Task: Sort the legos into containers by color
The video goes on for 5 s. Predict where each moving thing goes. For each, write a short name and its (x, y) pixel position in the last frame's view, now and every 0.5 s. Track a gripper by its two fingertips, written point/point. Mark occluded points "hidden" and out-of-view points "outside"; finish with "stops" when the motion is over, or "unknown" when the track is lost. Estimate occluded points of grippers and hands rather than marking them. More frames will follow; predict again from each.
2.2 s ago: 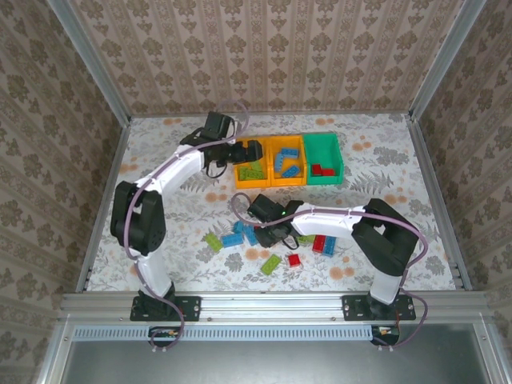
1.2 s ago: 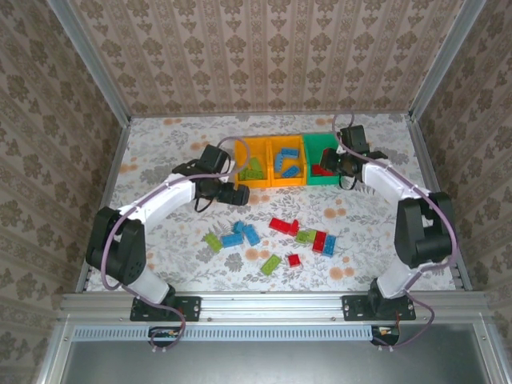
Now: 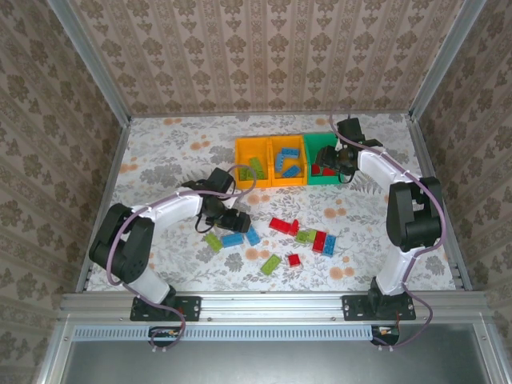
long blue brick: (252, 235) (251, 231) (248, 223) (246, 219) (245, 218) (246, 218) (245, 214) (245, 208) (259, 188) (282, 161) (290, 161)
robot's left gripper: (225, 224)/(244, 228) (228, 224)/(244, 228) (222, 213)/(237, 214) (220, 213)/(239, 214) (233, 212)/(253, 213) (236, 219)/(254, 217) (236, 218)/(250, 217) (237, 210)/(245, 210) (259, 167)/(267, 168) (280, 156)/(286, 155) (285, 151)/(295, 149)
robot's right gripper: (320, 162)/(335, 167) (321, 161)/(337, 167) (321, 162)/(338, 168) (321, 166)/(338, 172) (321, 165)/(339, 171) (321, 166)/(339, 172) (321, 167)/(339, 174) (321, 169)/(339, 175) (311, 176)/(330, 180) (305, 209)/(323, 212) (320, 230)/(338, 236)

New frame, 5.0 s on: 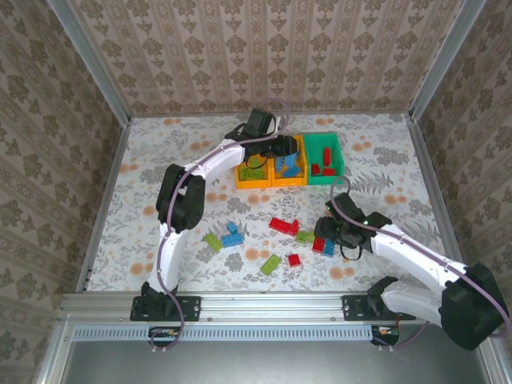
small square red brick: (294, 260) (294, 260) hidden hidden hidden hidden (321, 169) (318, 173) stops
robot's left gripper: (285, 151)/(295, 149) (279, 151)/(299, 148) (267, 154)/(289, 150) (258, 156)/(280, 153) (247, 165)/(272, 167) (254, 209)/(275, 225) (260, 250)/(274, 270) (261, 257)/(273, 277) (262, 259)/(269, 269) (264, 218)/(271, 223) (251, 163)/(258, 164)
robot's right gripper: (320, 230)/(338, 236) (298, 251)/(317, 251) (286, 261)/(300, 258) (290, 249)/(299, 248) (322, 169)/(330, 172) (321, 157)/(329, 160) (318, 160)/(335, 165) (319, 154)/(339, 161) (322, 163)/(342, 169) (319, 187)/(340, 191) (304, 217)/(323, 208)

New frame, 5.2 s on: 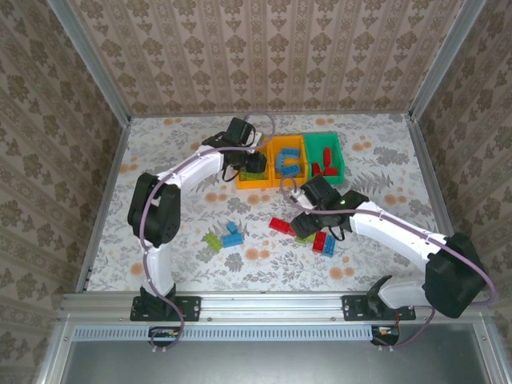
small green brick: (302, 236) hidden hidden hidden hidden hidden hidden (258, 170) stops
robot's left gripper: (255, 165)/(262, 166) (252, 158)/(260, 158) (249, 158)/(264, 157) (241, 157)/(258, 157) (222, 176)/(240, 177) (217, 198)/(235, 201) (230, 218)/(246, 227) (225, 225)/(238, 233) (226, 224)/(237, 231) (229, 223)/(236, 228) (238, 207)/(246, 211)
robot's right gripper: (297, 227)/(315, 214) (297, 246)/(308, 230) (298, 245)/(304, 233) (297, 240)/(301, 232) (265, 202)/(271, 198) (254, 164)/(260, 165) (251, 166)/(265, 169) (252, 161)/(268, 164) (263, 157)/(279, 162) (264, 159)/(280, 164) (272, 158)/(288, 164)

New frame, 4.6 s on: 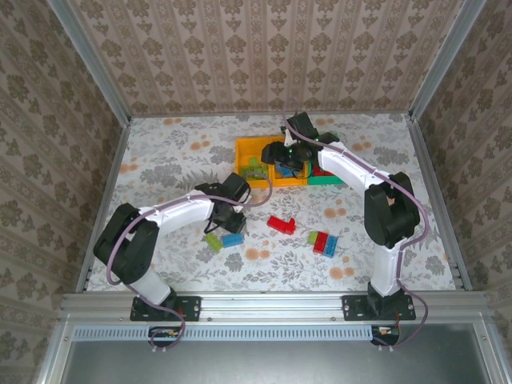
narrow red brick: (290, 226) (290, 226) (290, 226) (290, 226) (290, 226) (292, 225) (300, 208) (318, 165) (320, 163) stops
robot's left gripper: (230, 222)/(237, 226) (245, 199)/(252, 202) (269, 168)/(276, 170) (282, 154)/(290, 155) (278, 155)/(295, 155) (270, 153)/(292, 153) (258, 162)/(281, 164) (255, 188)/(278, 200) (262, 216)/(283, 234) (265, 219)/(286, 236) (267, 219)/(287, 233)
robot's right gripper: (265, 159)/(281, 164) (278, 157)/(294, 163) (305, 186)/(323, 188) (297, 220)/(313, 226) (286, 224)/(302, 230) (288, 226)/(297, 229) (301, 203)/(307, 205) (320, 156)/(327, 158) (320, 156)/(330, 159) (323, 149)/(340, 154) (344, 155)/(356, 159)

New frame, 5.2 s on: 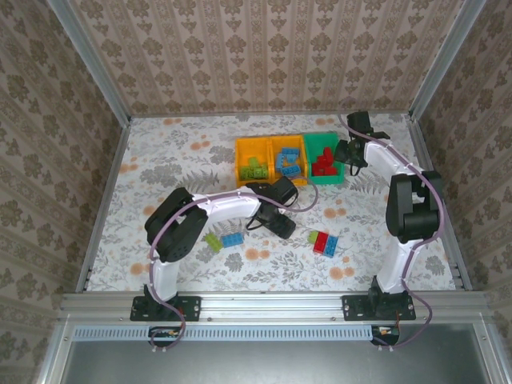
long red brick: (328, 156) (324, 157) hidden hidden hidden hidden (293, 172) (293, 172) (293, 172) hidden hidden
long blue brick: (287, 168) (284, 166) (267, 176) (252, 187) (252, 187) (252, 187) (252, 187) (252, 187) (252, 187) hidden (252, 187)
small square red brick: (318, 173) (313, 173) (296, 182) (282, 191) stops
long green brick: (259, 170) (253, 164) (234, 175) (220, 189) stops
small green brick: (258, 170) (252, 166) (234, 176) (219, 189) stops
small blue brick: (291, 159) (287, 157) hidden hidden (256, 176) (256, 176) (256, 176) (256, 176) (256, 176) hidden (256, 176)
narrow red brick: (322, 162) (319, 162) hidden hidden hidden (286, 180) (286, 180) (286, 180) (286, 180) hidden hidden
small green brick: (313, 237) (313, 237) (313, 237) (313, 237) (313, 237) (313, 237) hidden hidden hidden hidden (218, 178)
yellow bin: (252, 162) (248, 158) (230, 169) (214, 183) stops
yellow bin: (287, 161) (283, 159) (266, 169) (251, 180) stops
green bin: (323, 159) (318, 160) (301, 168) (287, 176) stops
robot's left gripper: (268, 220)/(285, 232) (268, 218)/(282, 227) (268, 180)/(283, 187) (280, 163)/(296, 170) (277, 168)/(297, 177) (258, 162)/(282, 167) (219, 163)/(243, 161) (211, 170)/(235, 167) (199, 173)/(223, 168) (183, 190)/(208, 183) (176, 211)/(201, 200)
robot's right gripper: (340, 157)/(352, 160) (335, 164)/(339, 165) (310, 177)/(314, 177) (302, 182)/(321, 184) (316, 209)/(336, 211) (303, 229)/(318, 216) (304, 245)/(314, 230) (308, 244)/(316, 231) (298, 231)/(303, 224) (241, 187)/(247, 185) (215, 173)/(222, 174)

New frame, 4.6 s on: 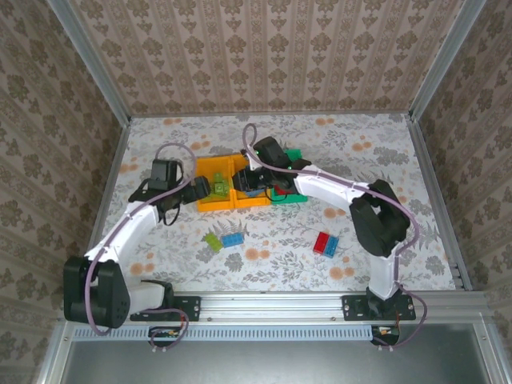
small green brick: hidden (218, 178) (210, 178) (206, 177) (206, 177) (206, 177) hidden hidden hidden hidden hidden
long blue brick: (232, 240) (232, 240) (232, 240) (232, 240) hidden (234, 242) hidden hidden hidden (248, 185) (249, 183)
long blue brick: (330, 246) (330, 246) (330, 246) (330, 246) (330, 246) (330, 246) (329, 245) (326, 242) (323, 239) (314, 230) (281, 197)
long red brick: (321, 242) (321, 242) (321, 242) (321, 242) (321, 242) (321, 242) (319, 242) (316, 241) (310, 239) (302, 236) (302, 236)
robot's left gripper: (178, 195)/(204, 187) (177, 213)/(201, 202) (201, 216)/(226, 216) (226, 216)/(245, 235) (225, 228)/(235, 250) (233, 240)/(236, 247) (247, 203)/(251, 209) (250, 172)/(256, 176) (246, 171)/(253, 174) (238, 171)/(260, 177) (207, 175)/(235, 177)
robot's right gripper: (234, 184)/(240, 183) (214, 173)/(221, 174) (212, 173)/(226, 176) (264, 160)/(278, 166) (303, 164)/(319, 171) (323, 182)/(341, 190) (336, 219)/(352, 229) (336, 245)/(344, 251) (323, 234)/(325, 235) (327, 230)/(327, 230) (294, 190)/(295, 190)

